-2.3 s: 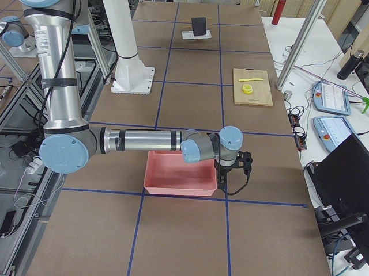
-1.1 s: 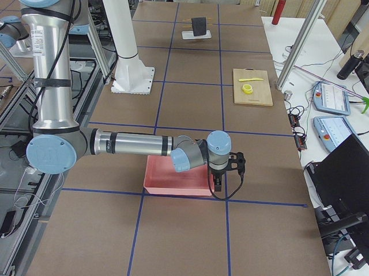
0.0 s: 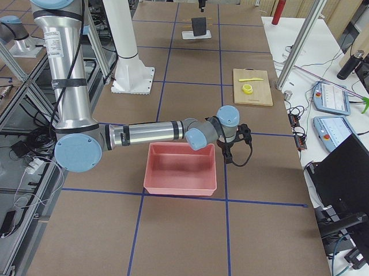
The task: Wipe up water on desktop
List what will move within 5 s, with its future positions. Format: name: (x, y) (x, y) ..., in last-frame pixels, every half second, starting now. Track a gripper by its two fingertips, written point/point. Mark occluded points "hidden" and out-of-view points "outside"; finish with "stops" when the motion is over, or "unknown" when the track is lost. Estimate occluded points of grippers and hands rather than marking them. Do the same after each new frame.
dark grey cloth: (199, 26) (199, 26) (199, 26) (199, 26) (199, 26) (199, 26) (198, 25) (199, 26) (207, 37) (211, 46) (210, 51)
left gripper: (229, 163)/(227, 159) (229, 160)/(227, 157) (229, 158)/(227, 154) (228, 155)/(227, 152) (228, 155)/(227, 152) (229, 153)/(227, 150) (232, 148)/(229, 144) (233, 139)/(230, 135) (226, 108)/(224, 106) (220, 86)/(217, 85) (213, 77)/(210, 75)
right gripper: (202, 10)/(202, 12) (202, 13)/(202, 14) (201, 15)/(202, 17) (201, 17)/(202, 19) (201, 18)/(202, 19) (201, 17)/(202, 18) (201, 16)/(202, 17) (202, 17)/(203, 17) (210, 27)/(212, 27) (214, 35)/(216, 35) (212, 41)/(214, 41)

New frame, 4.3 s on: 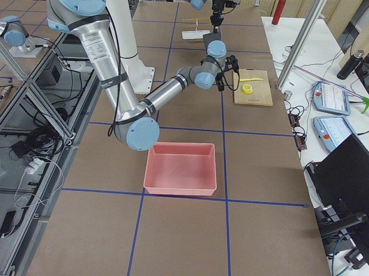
dark grey cloth: (212, 43) (210, 49) (209, 55) (207, 60) (206, 59) (204, 59) (203, 59) (196, 78) (190, 98) (184, 115) (183, 116)
left gripper: (223, 90)/(220, 89) (216, 81)/(213, 79) (210, 71)/(207, 70) (204, 63)/(201, 61) (202, 62)/(200, 61) (200, 60)/(198, 60) (199, 59)/(198, 59) (193, 79)/(192, 78) (187, 98)/(187, 97) (182, 115)/(182, 113) (181, 115)/(181, 114)
right gripper: (214, 33)/(217, 33) (213, 38)/(215, 38) (211, 44)/(213, 44) (209, 49)/(211, 49) (206, 49)/(209, 49) (204, 49)/(207, 49) (205, 47)/(211, 47) (212, 40)/(218, 40) (218, 33)/(226, 33) (223, 26)/(232, 26) (224, 25)/(233, 25)

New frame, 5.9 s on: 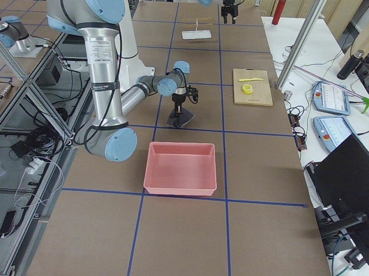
dark grey cloth: (180, 118) (178, 96) (178, 103) (179, 116) (179, 134) (179, 152) (178, 165) (176, 169) (174, 173) stops
left gripper: (178, 116)/(178, 114) (176, 94)/(175, 93) (176, 102)/(176, 100) (177, 115)/(177, 114) (177, 133)/(177, 131) (176, 152)/(176, 149) (177, 165)/(177, 162) (182, 165)/(181, 162) (187, 166)/(185, 161) (192, 171)/(190, 165) (197, 177)/(196, 171)
right gripper: (225, 24)/(234, 24) (224, 18)/(231, 20) (224, 12)/(228, 14) (223, 7)/(225, 9) (221, 6)/(223, 8) (219, 5)/(220, 7) (218, 4)/(219, 6) outside outside outside outside

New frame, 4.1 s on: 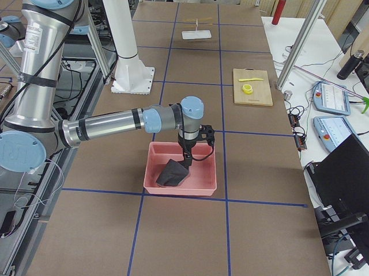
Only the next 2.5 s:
left gripper: (188, 166)/(186, 161) (193, 172)/(192, 167) (198, 179)/(197, 173) (195, 180)/(195, 174) (189, 179)/(189, 173) (184, 178)/(184, 172)

